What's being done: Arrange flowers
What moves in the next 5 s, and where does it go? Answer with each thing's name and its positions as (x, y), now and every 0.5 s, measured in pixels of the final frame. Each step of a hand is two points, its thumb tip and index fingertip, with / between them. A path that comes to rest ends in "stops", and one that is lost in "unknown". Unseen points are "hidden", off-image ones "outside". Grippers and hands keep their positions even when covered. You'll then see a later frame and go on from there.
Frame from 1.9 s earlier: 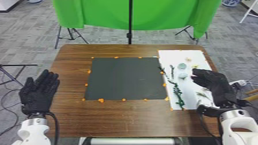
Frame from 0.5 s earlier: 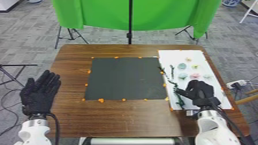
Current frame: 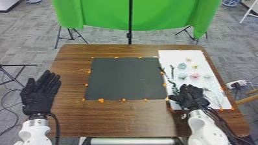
leafy green sprig: (178, 96) (177, 96) (183, 95) hidden (120, 82) (110, 86) (106, 89) (106, 89) (106, 89) (104, 89) (103, 89)
left robot hand: (31, 79)/(48, 71) (33, 79)/(50, 71) (32, 80)/(48, 73) (30, 82)/(47, 74) (33, 79)/(50, 71) (40, 72)/(56, 65) (40, 71)/(57, 63) (34, 75)/(50, 67) (31, 79)/(47, 70) (34, 79)/(50, 71) (35, 79)/(50, 71)
right robot hand: (169, 97)/(181, 89) (172, 97)/(174, 87) (176, 94)/(180, 86) (156, 80)/(162, 75) (124, 76)/(128, 70) (106, 83)/(110, 76) (102, 86)/(106, 78) (108, 88)/(113, 78) (113, 95)/(118, 83) (109, 105)/(112, 92) (105, 106)/(108, 93)

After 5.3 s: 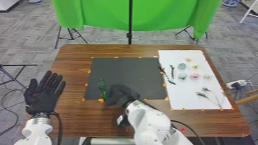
branched sprig with olive buds: (211, 97) hidden (211, 97) (212, 98) (209, 94) (180, 86) (137, 80) (130, 88) (130, 89) (130, 89) (123, 90)
left robot hand: (34, 79)/(50, 71) (24, 83)/(40, 74) (23, 84)/(39, 75) (22, 85)/(39, 76) (23, 86)/(39, 77) (25, 85)/(41, 77) (28, 83)/(44, 75) (31, 81)/(47, 74) (30, 82)/(45, 74) (35, 83)/(50, 75) (37, 83)/(52, 75)
right robot hand: (108, 104)/(110, 91) (177, 77)/(189, 68) (200, 89)/(214, 81) (212, 97)/(223, 90) (209, 94)/(218, 89) (182, 86)/(189, 81) (140, 79)/(144, 72) (132, 86)/(137, 79) (133, 86)/(140, 78) (137, 89)/(142, 82) (126, 94)/(132, 86)

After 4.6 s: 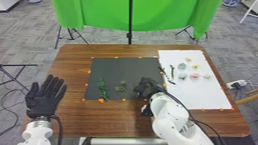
branched sprig with olive buds: (129, 89) (121, 90) stops
long dark green twig: (166, 76) (166, 76) (166, 76) (166, 76) (166, 76) (166, 76) (168, 76) (160, 80) (144, 86) (140, 89) (140, 89)
left robot hand: (35, 83)/(51, 75) (37, 83)/(52, 75) (36, 85)/(51, 77) (36, 86)/(51, 79) (37, 86)/(52, 78) (38, 85)/(54, 77) (39, 85)/(54, 78) (40, 86)/(55, 79) (41, 86)/(56, 79) stops
right robot hand: (134, 90)/(140, 83) (123, 95)/(129, 87) (147, 83)/(156, 74) (168, 73)/(178, 64) (164, 73)/(172, 65) (163, 75)/(168, 67) (163, 77)/(167, 69) (154, 81)/(158, 73) (140, 87)/(143, 80) (136, 90)/(140, 82) (136, 85)/(143, 77)

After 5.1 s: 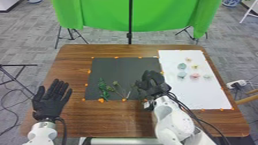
left robot hand: (42, 86)/(56, 79) (42, 87)/(57, 80) (42, 87)/(57, 80) (42, 87)/(57, 80) (42, 88)/(57, 80) (38, 86)/(53, 79) (37, 85)/(52, 78) (32, 88)/(47, 80) (34, 82)/(49, 74) (37, 79)/(52, 72) (39, 78)/(53, 71)
right robot hand: (136, 83)/(144, 76) (135, 89)/(143, 81) (135, 94)/(142, 85) (137, 91)/(145, 82) (163, 77)/(169, 67) (177, 79)/(183, 70) (175, 77)/(179, 71) (129, 75)/(127, 67) (87, 83)/(82, 74) (87, 85)/(81, 78) (87, 88)/(83, 81)

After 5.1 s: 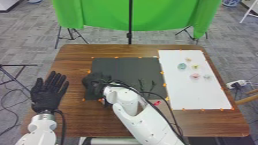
pink flower: (195, 76) (195, 76) hidden hidden (191, 79) (179, 71) (137, 66) (101, 70) (98, 77) stops
left robot hand: (39, 78)/(54, 71) (39, 79)/(52, 72) (37, 84)/(51, 77) (36, 86)/(51, 79) (36, 88)/(51, 80) (36, 89)/(51, 81) (39, 87)/(54, 79) (43, 82)/(57, 75) (47, 78)/(61, 71) stops
right robot hand: (87, 89)/(83, 82) (89, 86)/(85, 76) (155, 63)/(154, 53) (183, 72)/(182, 64) (189, 80)/(191, 73) (177, 73)/(179, 67) (137, 67)/(136, 60) (102, 70)/(96, 62) (99, 77)/(93, 70) (100, 78)/(94, 69) (101, 79)/(94, 68)

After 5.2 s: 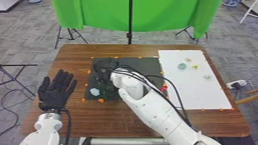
left robot hand: (47, 77)/(61, 70) (45, 80)/(59, 73) (39, 83)/(54, 75) (37, 85)/(51, 77) (37, 86)/(52, 78) (36, 87)/(50, 79) (38, 87)/(52, 79) (40, 84)/(54, 77) (41, 83)/(55, 76) stops
right robot hand: (101, 79)/(94, 68) (109, 75)/(105, 62) (165, 67)/(167, 52) (200, 69)/(205, 56) (203, 78)/(207, 70) (193, 77)/(193, 70) (142, 75)/(139, 67) (115, 81)/(111, 72) (112, 84)/(108, 74) (112, 85)/(110, 75) (113, 86)/(110, 76)

